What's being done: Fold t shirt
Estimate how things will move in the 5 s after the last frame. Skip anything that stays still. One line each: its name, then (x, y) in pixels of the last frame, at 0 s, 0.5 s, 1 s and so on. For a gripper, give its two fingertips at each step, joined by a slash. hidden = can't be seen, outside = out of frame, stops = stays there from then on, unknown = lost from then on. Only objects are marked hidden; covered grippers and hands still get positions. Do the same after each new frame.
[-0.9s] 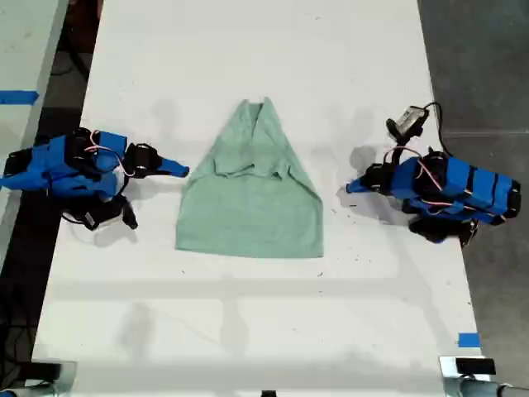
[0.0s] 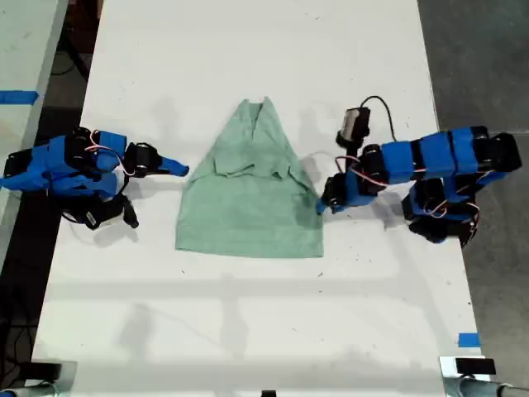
green t-shirt: (250, 194) (256, 196) (262, 199) (258, 200) stops
robot's right gripper: (332, 205)/(338, 206) (335, 213)/(351, 215) (333, 204)/(334, 204) (277, 219)/(279, 219) (282, 214)/(296, 212) (343, 195)/(344, 195) (351, 204)/(352, 205) stops

